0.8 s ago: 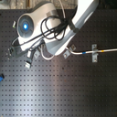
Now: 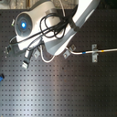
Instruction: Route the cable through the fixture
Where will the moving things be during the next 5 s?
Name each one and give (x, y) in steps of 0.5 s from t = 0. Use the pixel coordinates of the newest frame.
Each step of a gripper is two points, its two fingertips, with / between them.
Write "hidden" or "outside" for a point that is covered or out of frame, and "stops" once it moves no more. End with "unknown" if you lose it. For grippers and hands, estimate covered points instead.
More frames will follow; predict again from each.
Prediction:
white cable with colored tape marks: (68, 50) (66, 49) (65, 48) (65, 48) (65, 49) (65, 49) stops
robot's right gripper: (40, 41)/(41, 41) (36, 40)/(37, 40) (36, 42)/(37, 42) (35, 41)/(36, 41) (35, 44)/(35, 44) (37, 46)/(37, 45) (37, 45)/(38, 44) (35, 41)/(35, 40) (38, 46)/(39, 45) (38, 45)/(39, 45) (38, 45)/(39, 44)

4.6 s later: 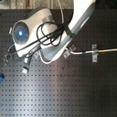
white cable with colored tape marks: (66, 49) (66, 49) (66, 49) (66, 49) (66, 49) (66, 49) (66, 49) (67, 49) (67, 49) (68, 49) (69, 50)
robot's right gripper: (38, 45)/(39, 45) (38, 45)/(39, 44) (38, 44)/(38, 44) (37, 44)/(38, 44) (37, 43)/(38, 44) (38, 44)/(39, 44) (39, 44)/(39, 45) (40, 43)/(41, 44) (42, 44)/(43, 45) (48, 46)/(48, 47) (49, 47)/(50, 48)

